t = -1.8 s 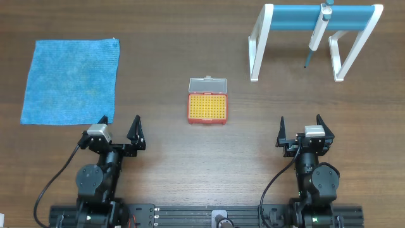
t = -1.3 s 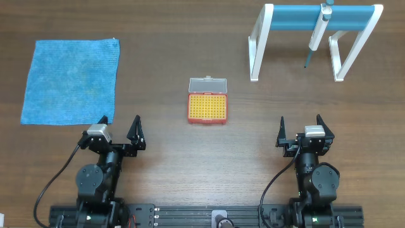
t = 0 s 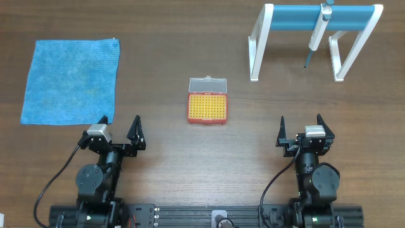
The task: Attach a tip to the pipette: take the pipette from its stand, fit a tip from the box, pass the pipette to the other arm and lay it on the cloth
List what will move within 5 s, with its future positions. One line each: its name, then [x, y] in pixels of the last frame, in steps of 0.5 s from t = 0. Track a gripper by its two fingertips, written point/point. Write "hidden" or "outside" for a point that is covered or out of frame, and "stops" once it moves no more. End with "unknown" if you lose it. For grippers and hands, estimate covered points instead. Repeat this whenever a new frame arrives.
white and blue pipette: [320, 30] [320, 30] [320, 30] [320, 30] [320, 30] [319, 30] [318, 29] [309, 36] [281, 54] [229, 77] [219, 79]
robot's right gripper: [284, 117]/[316, 115] [306, 62]/[341, 64] [300, 38]/[330, 41] [297, 37]/[325, 39] [296, 34]/[325, 36] [301, 34]/[320, 35] [309, 34]/[312, 34] [314, 28]/[318, 28] [265, 52]/[269, 50] [210, 81]/[213, 79] [197, 82]/[199, 79]

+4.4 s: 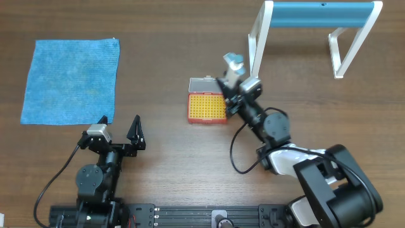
white and blue pipette: [231, 77] [221, 78] [211, 80] [207, 81] [206, 82] [206, 81] [206, 81] [205, 80] [206, 81] [208, 81] [210, 76]
robot's right gripper: [219, 76]/[222, 73] [197, 83]/[200, 81] [197, 83]/[199, 81] [197, 84]/[200, 81] [197, 84]/[200, 81] [197, 83]/[200, 80] [197, 83]/[199, 81] [196, 83]/[199, 81] [197, 84]/[199, 82] [197, 84]/[200, 82] [198, 76]/[201, 74]

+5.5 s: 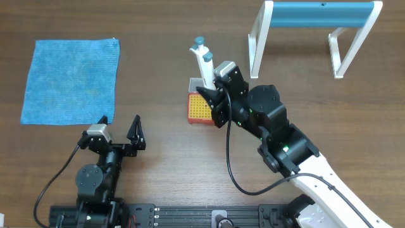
white and blue pipette: [206, 73] [204, 77] [204, 80] [196, 91] [193, 97] [192, 97] [182, 93] [160, 88] [71, 76] [44, 52] [63, 65]
yellow pipette tip: hidden hidden [196, 144] [195, 156] [196, 162] [193, 162] [192, 152] [182, 141] [102, 126] hidden hidden
robot's left gripper: [106, 114]/[136, 114] [106, 114]/[136, 114] [140, 121]/[141, 114] [157, 108]/[154, 104] [197, 70]/[197, 73] [207, 75]/[207, 76] [206, 72]/[206, 73] [168, 72]/[170, 69] [64, 57]/[69, 53] [31, 18]/[38, 17] [64, 45]/[70, 46]
robot's right gripper: [200, 85]/[203, 83] [192, 91]/[195, 90] [191, 91]/[194, 91] [181, 107]/[183, 107] [178, 113]/[180, 112] [177, 115]/[179, 114] [187, 105]/[201, 102] [257, 73]/[270, 76] [333, 71]/[366, 84] [350, 83]/[383, 101] [335, 82]/[368, 98]

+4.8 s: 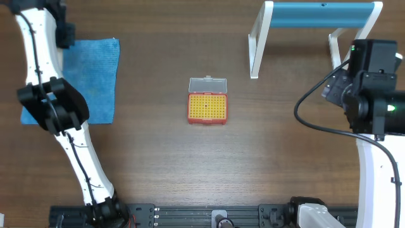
white and blue pipette: [59, 61] [71, 72] [75, 77] stops
robot's left gripper: [56, 40]/[62, 40] [75, 58]/[80, 58] [78, 60]/[83, 60] [63, 61]/[86, 61] [53, 34]/[86, 36] [56, 106]/[98, 106] [84, 136]/[120, 137] [86, 135]/[122, 137] [87, 135]/[123, 137] [91, 136]/[126, 139] [69, 91]/[114, 98]
robot's right gripper: [342, 83]/[374, 100] [332, 81]/[364, 98] [328, 80]/[360, 98] [328, 80]/[359, 98] [334, 41]/[366, 58] [365, 102]/outside [348, 162]/[396, 170] [327, 191]/[366, 193] [324, 204]/[361, 204] stops

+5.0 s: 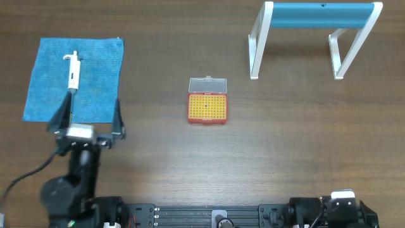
robot's left gripper: [69, 91]/[114, 98] [93, 107]/[129, 111] [99, 112]/[132, 116] stops
robot's right gripper: [323, 204]/[361, 204] [323, 204]/[361, 204] [323, 204]/[361, 204] [323, 204]/[361, 204] [342, 151]/[391, 156] [278, 119]/[309, 110] [282, 121]/[311, 118] [285, 120]/[313, 119] stops

